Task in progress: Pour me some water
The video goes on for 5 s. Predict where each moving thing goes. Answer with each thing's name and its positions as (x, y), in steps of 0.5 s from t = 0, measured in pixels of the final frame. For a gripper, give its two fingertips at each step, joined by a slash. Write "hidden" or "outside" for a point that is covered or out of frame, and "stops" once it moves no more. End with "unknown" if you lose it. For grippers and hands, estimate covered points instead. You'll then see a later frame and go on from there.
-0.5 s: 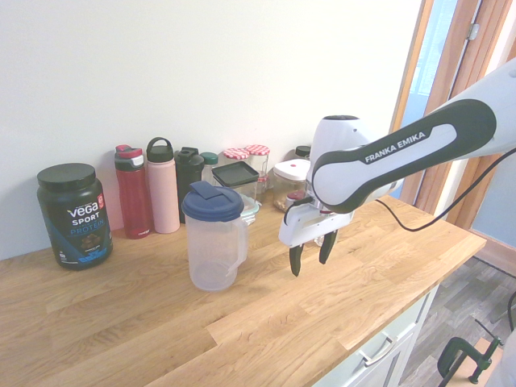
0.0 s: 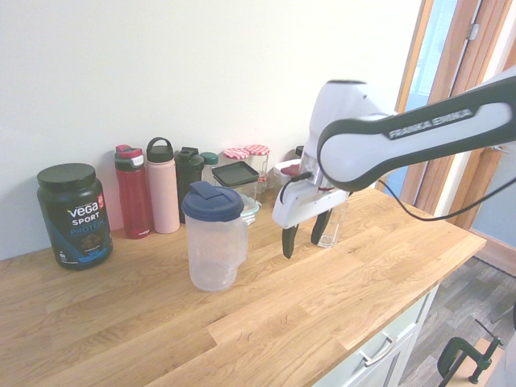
clear pitcher with blue lid: (214, 237) (214, 237) (214, 237) (217, 235) (220, 233) (224, 230) (252, 226) (314, 224) (371, 219) (407, 206) (405, 197)
robot gripper: (288, 258)/(314, 244) (260, 254)/(287, 240) (231, 251)/(259, 236) (225, 246)/(249, 233) (233, 242)/(249, 232) (241, 237)/(250, 231) (275, 231)/(281, 226) (341, 226)/(347, 222) (401, 218)/(404, 215) (437, 203)/(438, 201) (432, 188)/(430, 185)

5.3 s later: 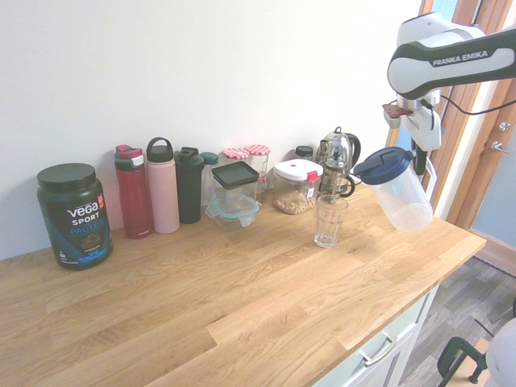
clear pitcher with blue lid: (398, 188) (387, 180) (381, 182) (384, 181) (379, 189) (372, 200) (365, 211) (313, 227) (256, 244) (234, 247) (226, 245)
robot gripper: (420, 175)/(418, 172) (404, 164)/(402, 162) (396, 165)/(394, 162) (400, 163)/(398, 160) (399, 175)/(397, 171) (397, 189)/(395, 186) (395, 204)/(393, 200) (341, 226)/(342, 223) (278, 250)/(284, 246) (254, 256)/(261, 252) (243, 255)/(252, 252)

